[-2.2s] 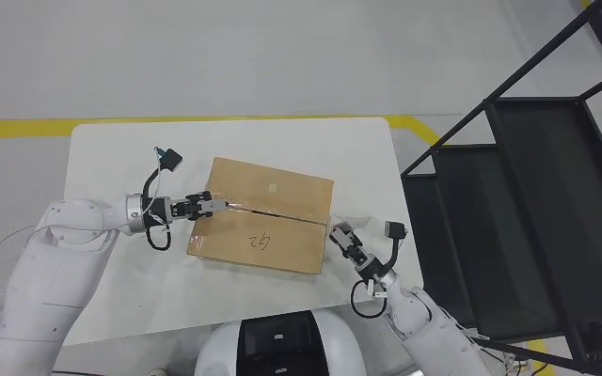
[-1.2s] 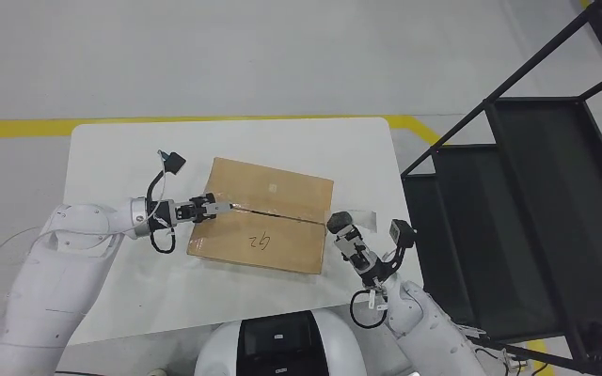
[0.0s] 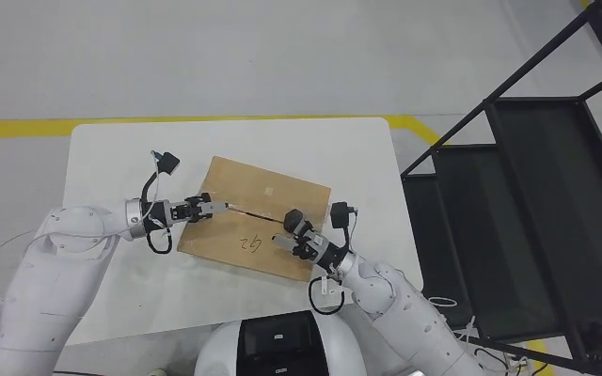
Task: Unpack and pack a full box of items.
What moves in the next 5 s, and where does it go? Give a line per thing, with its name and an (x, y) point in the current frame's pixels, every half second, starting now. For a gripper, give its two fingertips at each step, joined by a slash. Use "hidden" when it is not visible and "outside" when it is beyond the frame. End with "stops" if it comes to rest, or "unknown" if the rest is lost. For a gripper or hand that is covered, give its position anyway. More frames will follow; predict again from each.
cardboard box: (258, 219) (248, 221) (244, 216) (242, 214) (242, 214) (244, 215) (254, 217) (263, 220) stops
clear tape strip: (317, 218) (305, 218) (303, 205) (304, 196) (301, 197) (300, 202) (299, 205) (297, 208) (293, 205) (288, 206) (283, 209)
robot's left gripper: (217, 204)/(225, 206) (217, 204)/(225, 206) (213, 201)/(221, 201) (209, 197)/(216, 195) (189, 174)/(186, 168) (180, 179)/(188, 166) (206, 184)/(218, 174) (207, 185)/(216, 173) (208, 186)/(217, 175) (203, 183)/(209, 171) (181, 173)/(179, 156)
robot's right gripper: (273, 239)/(287, 214) (257, 247)/(274, 217) (262, 237)/(281, 200) (274, 231)/(294, 188) (280, 201)/(286, 193) (282, 196)/(282, 195) (283, 202)/(284, 202) (270, 206)/(270, 206) (266, 203)/(266, 202) (260, 207)/(262, 205) (240, 233)/(270, 203)

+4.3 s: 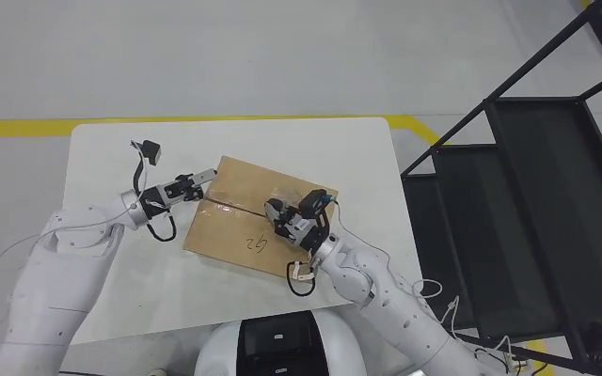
clear tape strip: (291, 204) (285, 208) (280, 212) (267, 210) (262, 212) stops
robot's left gripper: (207, 184)/(214, 173) (193, 179)/(195, 164) (166, 172)/(160, 154) (156, 175)/(146, 157) (147, 176)/(135, 157) (139, 177)/(125, 157) (142, 173)/(126, 152) stops
robot's right gripper: (264, 203)/(264, 203) (247, 221)/(272, 198) (227, 238)/(254, 208) (208, 218)/(237, 197) (186, 212)/(217, 194) (177, 211)/(208, 194) (226, 207)/(253, 195) (254, 216)/(274, 206) (285, 224)/(300, 217) (266, 232)/(282, 222) (307, 226)/(308, 215)

